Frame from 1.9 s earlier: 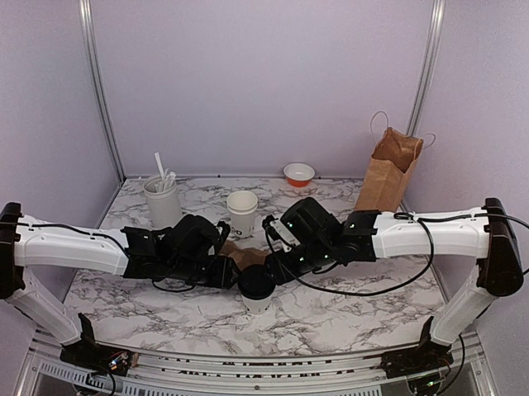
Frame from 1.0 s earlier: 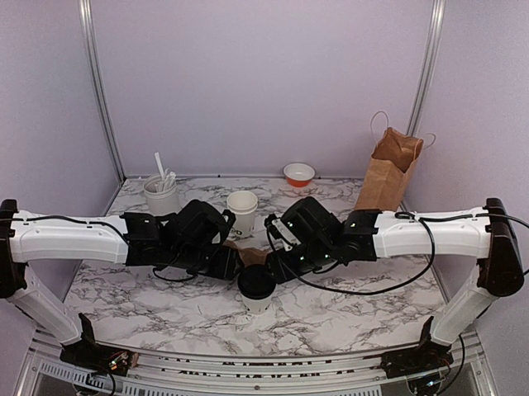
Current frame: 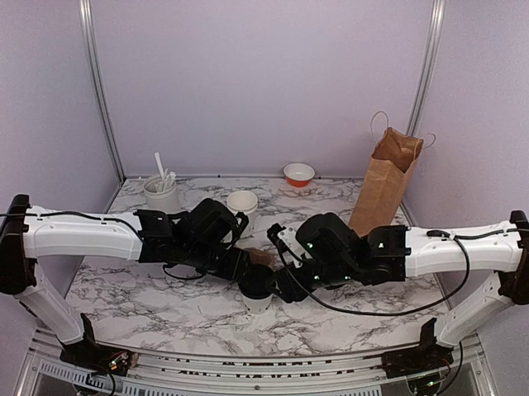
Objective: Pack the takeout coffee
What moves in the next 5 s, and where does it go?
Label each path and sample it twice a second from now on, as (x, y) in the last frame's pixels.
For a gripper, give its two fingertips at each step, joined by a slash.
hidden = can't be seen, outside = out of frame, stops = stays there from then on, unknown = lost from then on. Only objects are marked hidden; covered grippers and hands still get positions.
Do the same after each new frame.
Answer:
robot's right gripper: (267, 286)/(284, 275) (259, 289)/(280, 271) (257, 293)/(280, 274) (259, 296)/(283, 278) (266, 273)/(289, 265) (277, 263)/(289, 265) (276, 264)/(285, 266) (274, 263)/(283, 265) (271, 263)/(279, 265) (272, 268)/(280, 270) (277, 277)/(286, 278)

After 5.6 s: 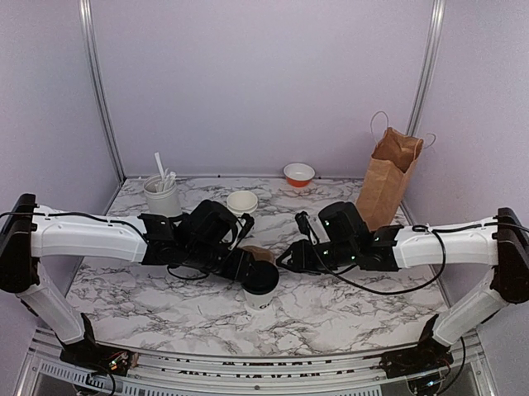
robot's left gripper: (244, 268)/(258, 272) (245, 269)/(259, 272) (246, 268)/(260, 272) (247, 269)/(261, 272) (249, 269)/(262, 273) (250, 268)/(263, 272) (249, 257)/(264, 262) (228, 273)/(243, 275) (232, 283)/(247, 284) (234, 287)/(249, 288) (239, 284)/(253, 285)
robot's right gripper: (278, 262)/(287, 264) (274, 263)/(284, 265) (274, 259)/(284, 261) (275, 265)/(283, 267) (279, 274)/(287, 275) (281, 275)/(292, 276) (284, 266)/(296, 266) (269, 262)/(285, 258) (269, 269)/(285, 264) (267, 273)/(283, 268) (268, 273)/(283, 270)

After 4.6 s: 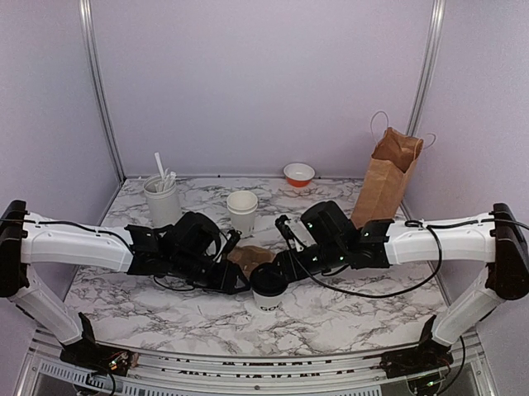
white coffee cup with black lid: (269, 287) (269, 287) (274, 286) (276, 285) (277, 285) (278, 285) (279, 285) (279, 285) (278, 285) stops
robot's left gripper: (235, 286)/(249, 287) (240, 286)/(253, 287) (244, 287)/(258, 286) (246, 287)/(260, 287) (247, 283)/(262, 283) (246, 269)/(262, 270) (250, 261)/(266, 264) (259, 263)/(275, 267) (260, 268)/(275, 272) stops
robot's right gripper: (268, 273)/(282, 269) (268, 273)/(283, 270) (272, 273)/(287, 271) (274, 272)/(288, 271) (276, 271)/(291, 270) (278, 273)/(296, 272) (282, 263)/(306, 263) (299, 265)/(312, 267) (297, 276)/(307, 277) (294, 279)/(304, 280) (293, 278)/(303, 279)

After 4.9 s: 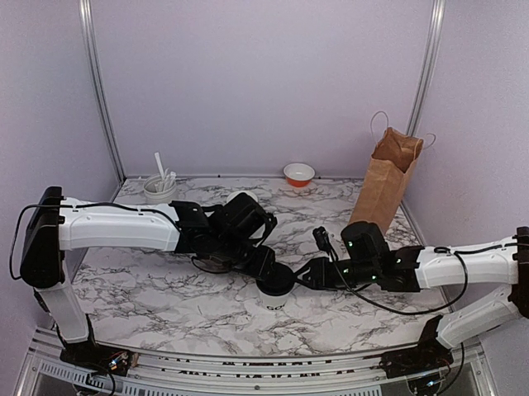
robot's left gripper: (260, 268)/(275, 272) (261, 267)/(275, 271) (261, 267)/(274, 271) (260, 267)/(273, 271) (260, 267)/(274, 271) (261, 267)/(274, 271) (261, 268)/(274, 272) (261, 268)/(274, 272) (257, 256)/(272, 260) (250, 256)/(264, 260) (239, 258)/(253, 261)
robot's right gripper: (293, 278)/(302, 280) (299, 268)/(305, 269) (283, 271)/(283, 271) (284, 264)/(284, 264) (281, 281)/(281, 281) (273, 279)/(273, 279) (280, 278)/(280, 278) (281, 270)/(281, 270) (283, 270)/(283, 270) (265, 270)/(265, 270) (265, 283)/(265, 283)

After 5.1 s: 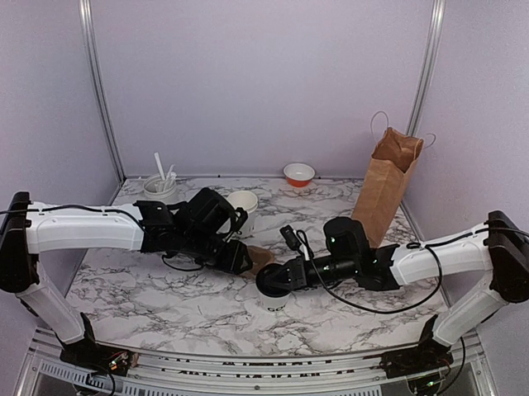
robot's left gripper: (237, 264)/(251, 266) (244, 278)/(257, 279) (250, 282)/(262, 282) (252, 286)/(263, 286) (254, 287)/(264, 287) (255, 289)/(264, 290) (257, 287)/(266, 287) (243, 284)/(252, 284) (245, 281)/(255, 280) (253, 279)/(263, 279) (255, 279)/(265, 279)
robot's right gripper: (266, 282)/(266, 282) (276, 257)/(277, 258) (276, 270)/(278, 270) (274, 273)/(275, 273) stops

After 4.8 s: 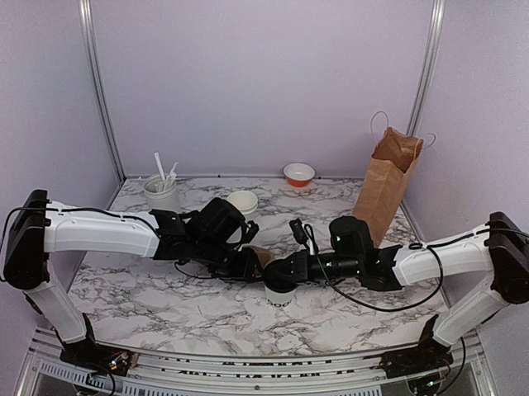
brown paper bag: (383, 191) (383, 191) (383, 191) (383, 191) (383, 191) (383, 191) (383, 191) (383, 191) (382, 190) (382, 178) (384, 158)
robot's left gripper: (255, 279)/(265, 279) (255, 279)/(264, 280) (256, 280)/(266, 280) (254, 273)/(265, 274) (253, 244)/(267, 246) (244, 228)/(272, 234) (227, 212)/(259, 218) (220, 212)/(251, 218) (208, 236)/(239, 244) (217, 275)/(243, 287) (247, 295)/(266, 307)
robot's right gripper: (270, 272)/(272, 272) (270, 272)/(272, 272) (271, 273)/(272, 273) (270, 270)/(271, 271) (279, 226)/(287, 229) (321, 160)/(353, 166) (390, 140)/(418, 152) (404, 151)/(426, 166) (398, 169)/(412, 178) (409, 170)/(410, 170) (419, 131)/(419, 131)

